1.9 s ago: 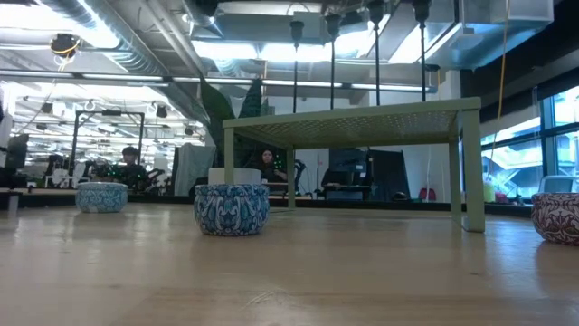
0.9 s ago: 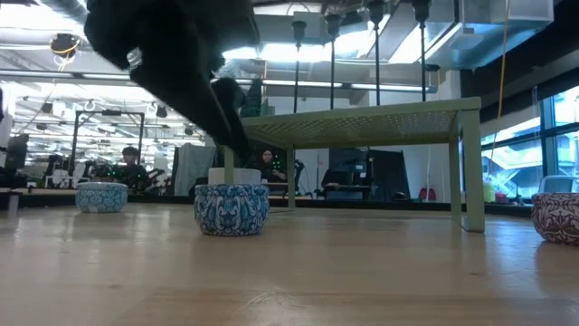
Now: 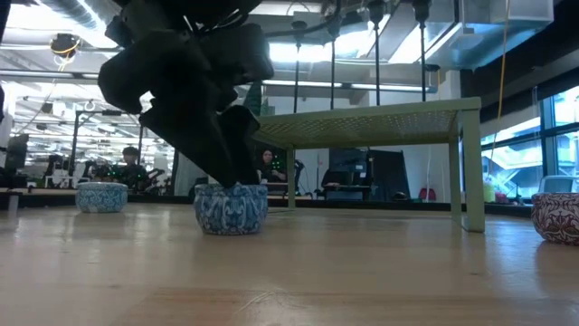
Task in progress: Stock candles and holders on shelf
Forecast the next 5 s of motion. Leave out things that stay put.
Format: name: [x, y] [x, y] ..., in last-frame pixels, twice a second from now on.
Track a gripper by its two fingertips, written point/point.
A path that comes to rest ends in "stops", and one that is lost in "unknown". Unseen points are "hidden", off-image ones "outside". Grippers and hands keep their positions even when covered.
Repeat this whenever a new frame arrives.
dark blue patterned candle tin: [231, 209] [229, 209] [223, 210] [219, 210] [218, 210] [229, 194] [268, 120] [263, 69] [271, 85] [271, 93] [268, 95]
robot's left gripper: [255, 188]/[230, 183] [251, 190]/[225, 184] [249, 185]/[217, 177] [248, 177]/[219, 172] [235, 210]/[203, 215] [241, 208]/[210, 208] [286, 124]/[261, 124] [276, 65]/[253, 72] [278, 88]/[267, 87] [278, 97]/[268, 93] [275, 100]/[265, 95]

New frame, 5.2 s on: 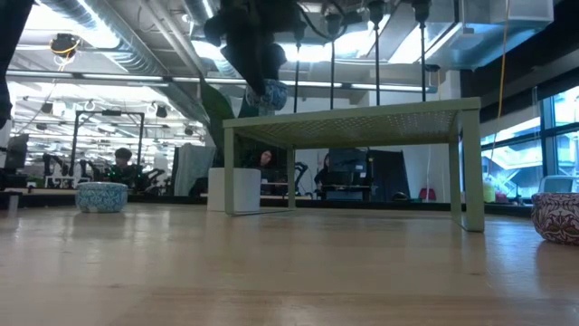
dark blue patterned candle tin: [267, 95] [265, 104] stops
robot's left gripper: [275, 100]/[261, 94] [275, 111]/[258, 105] [277, 111]/[257, 109] [275, 99]/[251, 106] [233, 33]/[210, 26] [152, 3]/outside [111, 105]/[106, 93] [96, 158]/[102, 153] [99, 182]/[108, 177] [102, 181]/[113, 177] [89, 202]/[98, 196]

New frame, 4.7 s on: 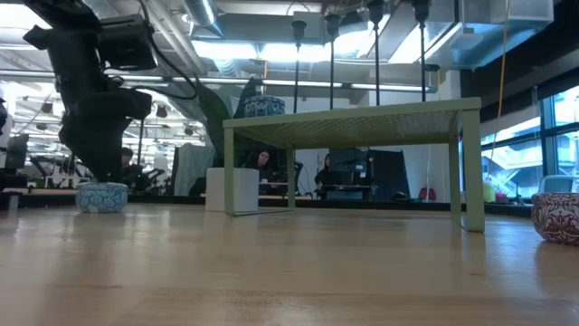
light teal patterned candle tin: [101, 197] [103, 197] [104, 197] [105, 197] [130, 160] [182, 31] [242, 48] [302, 64] [307, 70] [311, 75] [310, 78]
robot's left gripper: [105, 182]/[116, 177] [99, 201]/[107, 196] [109, 198]/[116, 195] [104, 200]/[111, 197] [132, 168]/[138, 153] [189, 52]/[184, 16] [271, 6]/outside [304, 66]/[306, 62] [305, 83]/[310, 76] [312, 78]/[317, 69] [310, 84]/[313, 75]
robot's right gripper: outside outside outside outside outside outside outside outside outside outside/[337, 15] [316, 9]/[321, 24]

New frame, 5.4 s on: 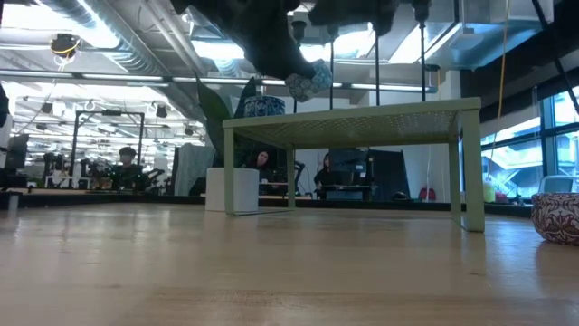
light teal patterned candle tin: [308, 81] [308, 83] [311, 100] stops
robot's left gripper: [311, 84]/[312, 75] [311, 87]/[312, 80] [313, 103]/[316, 100] [317, 102]/[319, 98] [318, 84]/[321, 81] [304, 51]/[305, 42] [167, 9]/outside outside outside outside outside
robot's right gripper: [310, 19]/[312, 24] [305, 57]/[307, 59] [311, 70]/[313, 72] [310, 89]/[313, 90] [311, 88]/[313, 89] [323, 38]/[325, 41] outside outside outside/[338, 2] outside/[338, 8] outside/[338, 8]

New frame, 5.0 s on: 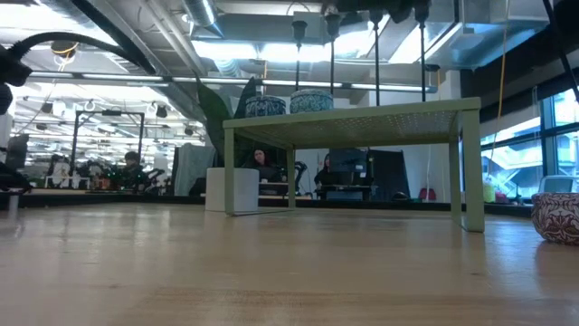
pink patterned candle tin: hidden hidden hidden hidden [192, 63] [270, 61] [347, 59] [365, 63] [360, 77] [358, 84] [357, 89]
robot's left gripper: outside outside outside outside [206, 96]/[157, 79] [340, 48]/[337, 47] [361, 67]/[365, 69] [361, 78]/[368, 79] [357, 85]/[364, 85] [355, 96]/[359, 94] [358, 96]/[361, 91]
robot's right gripper: outside/[338, 8] outside/[338, 8] outside/[340, 11] outside outside outside outside [352, 23]/[353, 26] [349, 48]/[350, 50] [357, 61]/[358, 62] [363, 66]/[363, 68]

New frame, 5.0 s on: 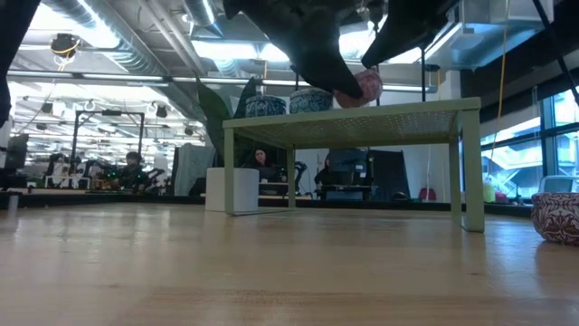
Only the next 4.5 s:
pink patterned candle tin: [357, 89] [368, 91] [372, 94] [371, 98] stops
robot's left gripper: [358, 96]/[361, 91] [366, 102]/[367, 96] [369, 101]/[371, 98] [364, 101]/[369, 101] [341, 41]/[341, 33] outside outside outside outside outside
robot's right gripper: [363, 66]/[363, 68] [364, 68]/[365, 69] [366, 71]/[367, 72] [369, 74]/[370, 75] [371, 61]/[372, 63] outside outside outside outside outside

